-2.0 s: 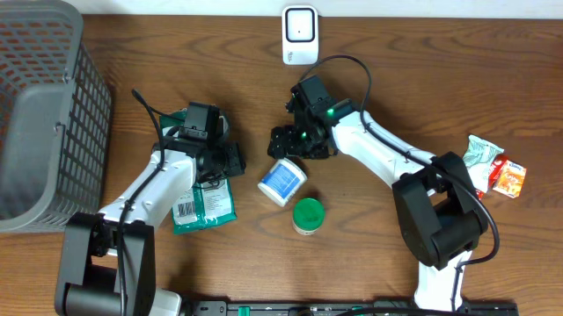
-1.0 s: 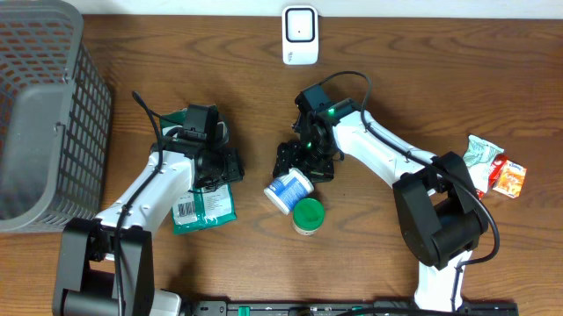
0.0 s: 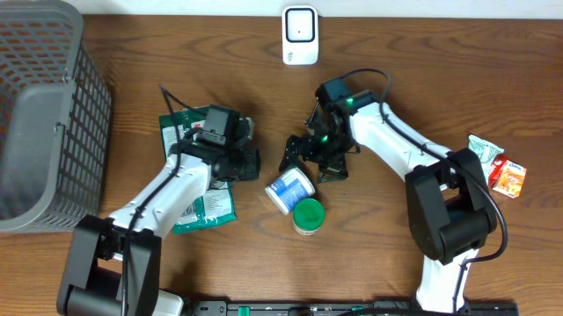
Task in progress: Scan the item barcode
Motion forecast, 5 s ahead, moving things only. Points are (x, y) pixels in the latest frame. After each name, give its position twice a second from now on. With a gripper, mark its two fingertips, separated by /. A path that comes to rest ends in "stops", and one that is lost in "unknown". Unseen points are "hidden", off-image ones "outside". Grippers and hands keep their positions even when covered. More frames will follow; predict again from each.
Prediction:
white tub with blue label: (289, 190) (289, 190) (289, 191) (288, 191) (288, 191) (288, 192) (283, 194) (276, 196) stops
robot's left gripper: (260, 156)/(266, 156) (255, 159)/(261, 159) (250, 152)/(256, 152) (251, 149)/(257, 149) (248, 154)/(255, 154) (251, 137)/(260, 138) (248, 141)/(260, 142) (222, 148)/(235, 147) (205, 133)/(219, 130) (241, 135)/(251, 136) (268, 144)/(290, 151)
robot's right gripper: (281, 170)/(316, 180) (258, 145)/(289, 155) (294, 161)/(328, 179) (280, 167)/(312, 186) (260, 145)/(289, 163) (289, 171)/(321, 191) (265, 171)/(297, 189) (251, 159)/(281, 177) (263, 144)/(297, 158) (338, 133)/(373, 151) (352, 143)/(391, 157)

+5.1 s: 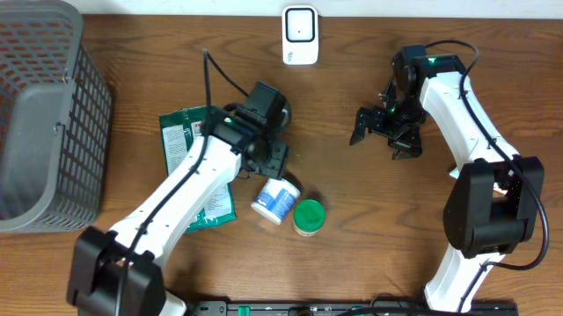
white tub with blue label: (275, 200) (271, 199) (267, 197) (264, 197) (262, 199) (260, 201) (258, 203) (257, 204) (258, 207) stops
robot's left gripper: (267, 147)/(293, 156) (277, 158)/(307, 176) (274, 160)/(301, 178) (274, 159)/(301, 177) (269, 165)/(296, 182) (266, 167)/(294, 184) (270, 168)/(292, 180) (249, 156)/(282, 166) (248, 170)/(284, 178) (248, 170)/(286, 178) (248, 187)/(285, 196)

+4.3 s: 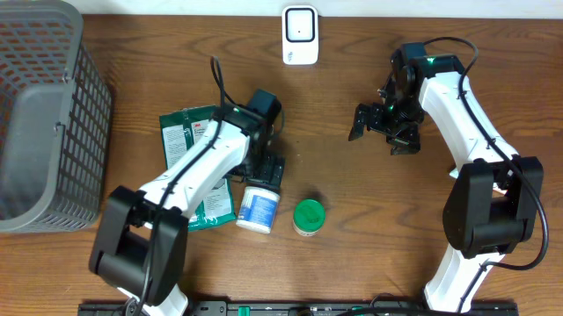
white tub with blue label: (259, 210) (257, 210) (256, 211) (255, 212) hidden hidden (258, 130) (259, 137) (259, 146) (257, 155) (257, 155)
robot's left gripper: (246, 165)/(284, 174) (248, 183)/(286, 191) (248, 190)/(285, 197) (254, 192)/(282, 197) (260, 130)/(290, 136) (249, 98)/(281, 101) (251, 114)/(281, 117) (253, 121)/(285, 125) (250, 125)/(286, 130) (244, 118)/(286, 125) (229, 129)/(235, 128)
robot's right gripper: (351, 138)/(389, 152) (351, 138)/(389, 151) (351, 137)/(389, 150) (351, 137)/(389, 150) (351, 134)/(389, 147) (353, 129)/(391, 141) (352, 127)/(390, 139) (352, 127)/(390, 139) (352, 127)/(390, 139) (352, 127)/(390, 138) (347, 129)/(369, 133)

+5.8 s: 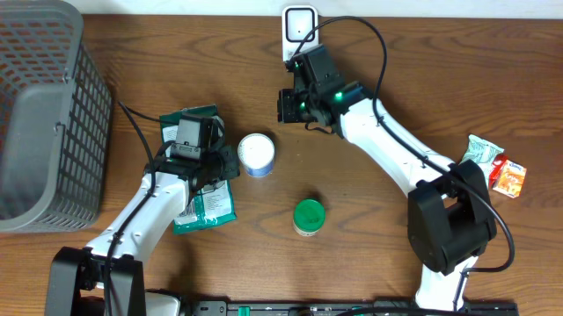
white tub with blue label: (257, 155) (257, 155) (259, 160) (260, 168) (260, 169) (258, 172) (258, 173) (258, 173) (257, 173) stops
robot's left gripper: (239, 150)/(241, 150) (241, 151)/(244, 150) (243, 132)/(248, 132) (239, 135)/(244, 135) (242, 162)/(247, 161) (244, 144)/(248, 143) (201, 106)/(210, 103) (158, 129)/(181, 118) (144, 136)/(178, 118) stops
robot's right gripper: (280, 108)/(280, 108) (267, 111)/(267, 111) (267, 138)/(267, 138) (277, 147)/(277, 147) (267, 126)/(267, 126) (275, 154)/(279, 153) (283, 118)/(322, 103) (246, 152)/(269, 111) (240, 171)/(257, 131) (244, 189)/(260, 151) (242, 184)/(255, 145)

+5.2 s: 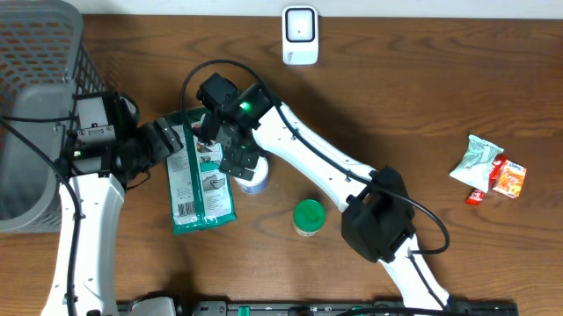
white tub with blue label: (252, 173) (252, 173) (252, 173) (251, 172) (250, 172) (254, 157) (280, 122) (309, 100) hidden hidden hidden
robot's right gripper: (236, 174)/(250, 134) (240, 185)/(246, 145) (245, 191)/(249, 151) (246, 190)/(249, 155) (244, 186)/(247, 157) (238, 174)/(245, 144) (261, 123)/(288, 111) (292, 79)/(318, 82) (283, 23)/(316, 24) outside outside

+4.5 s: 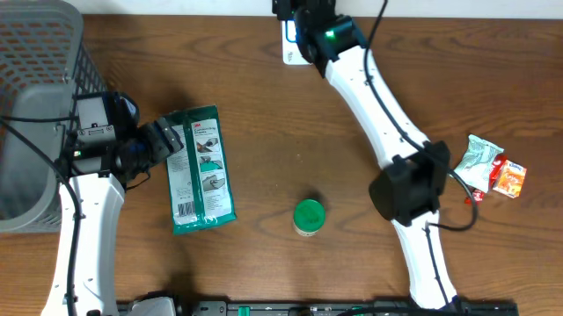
white tub with blue label: hidden hidden hidden hidden hidden (350, 49) (421, 112) (438, 137) (452, 146) (458, 145) (458, 144)
robot's right gripper: outside outside outside outside (280, 4)/(310, 5) (350, 22)/(388, 25) (408, 100)/(444, 105) (420, 123)/(452, 129) (443, 133)/(474, 142) (441, 145)/(484, 152) (414, 117)/(450, 131)

